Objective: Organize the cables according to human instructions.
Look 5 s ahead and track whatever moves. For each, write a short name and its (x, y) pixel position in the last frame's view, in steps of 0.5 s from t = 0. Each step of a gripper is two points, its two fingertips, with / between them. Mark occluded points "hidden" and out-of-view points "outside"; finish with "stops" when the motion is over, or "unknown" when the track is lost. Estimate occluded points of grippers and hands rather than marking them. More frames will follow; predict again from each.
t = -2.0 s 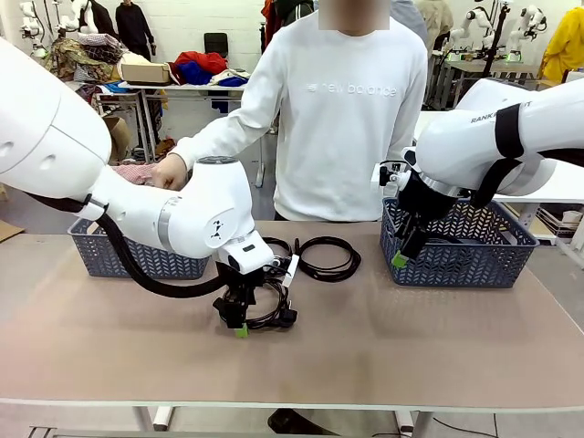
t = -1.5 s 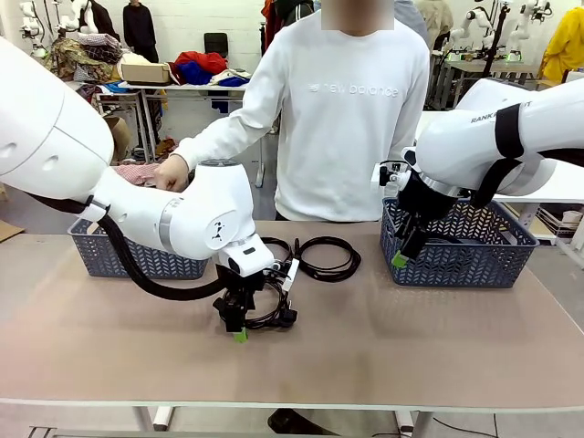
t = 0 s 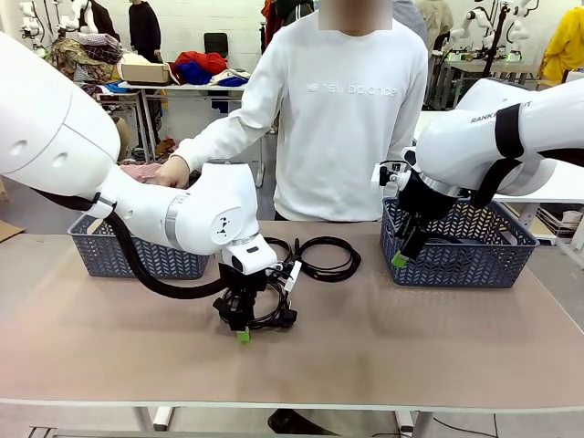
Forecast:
black power cable with bulky plug: (257, 304) (260, 295) (262, 286) (261, 260) (251, 226) (251, 222) (239, 212) (203, 195) (178, 191) (169, 199) (166, 216)
robot's left gripper: (247, 337)/(251, 326) (249, 333)/(250, 332) (253, 332)/(254, 328) (256, 288)/(257, 283) (246, 246)/(247, 241) (248, 243)/(248, 239) (239, 237)/(240, 233) (201, 212)/(202, 208) (169, 210)/(171, 206) (162, 216)/(164, 212) (153, 218)/(155, 215)

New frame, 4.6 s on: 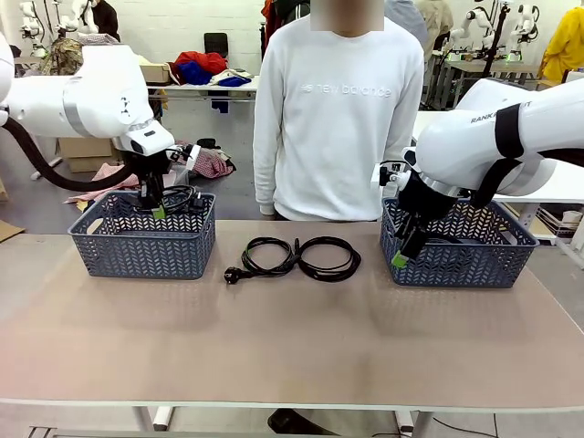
black power cable with bulky plug: (168, 201) (166, 220) (164, 239) (163, 246) stops
robot's left gripper: (161, 217)/(162, 214) (152, 219)/(154, 215) (149, 220)/(154, 207) (146, 219)/(154, 199) (148, 218)/(155, 198) (150, 218)/(157, 199) (161, 219)/(167, 200) (189, 246)/(194, 223) (205, 275)/(212, 249) stops

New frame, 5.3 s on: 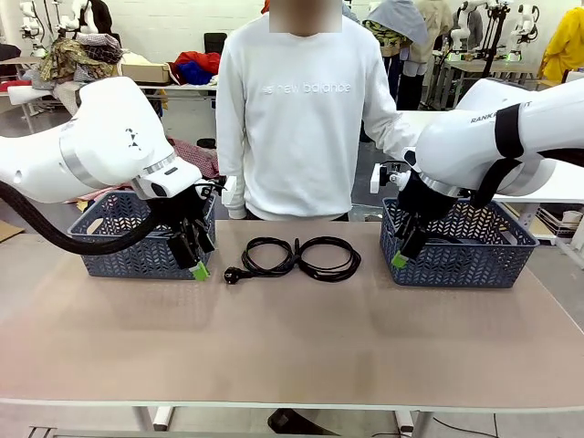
robot's right gripper: (400, 240)/(396, 265) (400, 240)/(396, 265) (400, 240)/(396, 265) (400, 240)/(396, 265) (381, 238)/(370, 259) (356, 239)/(341, 259) (345, 240)/(329, 259) (345, 240)/(329, 259) (345, 242)/(328, 260) (332, 253)/(311, 269) (327, 251)/(304, 267)

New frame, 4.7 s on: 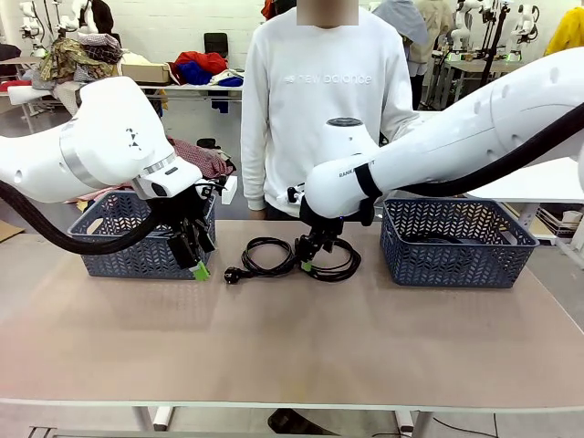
robot's right gripper: (328, 252)/(306, 268) (326, 253)/(303, 268) (325, 254)/(302, 270) (326, 256)/(302, 271) (325, 258)/(301, 273) (324, 259)/(299, 272) (324, 256)/(299, 270) (325, 253)/(299, 265) (319, 257)/(300, 265) (314, 257)/(301, 263) (310, 259)/(304, 262)

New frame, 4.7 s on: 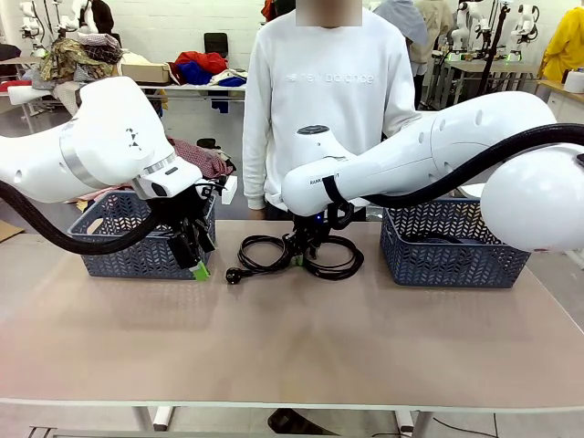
coiled black cable: (331, 257) (332, 253) (333, 250) (333, 238) (334, 214) (341, 192) (360, 187) (365, 187) (383, 191) (414, 198) (433, 202)
robot's right gripper: (314, 257)/(301, 262) (308, 260)/(306, 261) (312, 258)/(308, 260) (315, 248)/(311, 249) (314, 226)/(312, 228) (339, 205)/(338, 207) (370, 200)/(370, 202) (367, 200)/(367, 202) (382, 200)/(383, 202) (419, 210)/(419, 212) (440, 216)/(440, 218)

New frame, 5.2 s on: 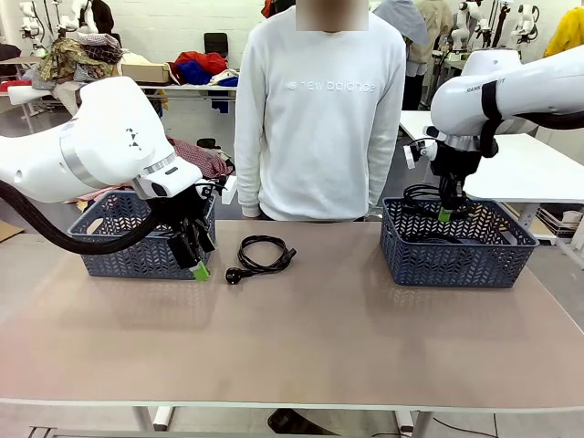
coiled black cable: (437, 203) (440, 210) (435, 233) stops
robot's right gripper: (442, 217)/(443, 219) (446, 224)/(447, 227) (445, 219)/(449, 232) (445, 209)/(451, 227) (445, 208)/(451, 226) (445, 208)/(451, 226) (440, 201)/(442, 217) (424, 205)/(422, 223) (407, 222)/(404, 244) stops

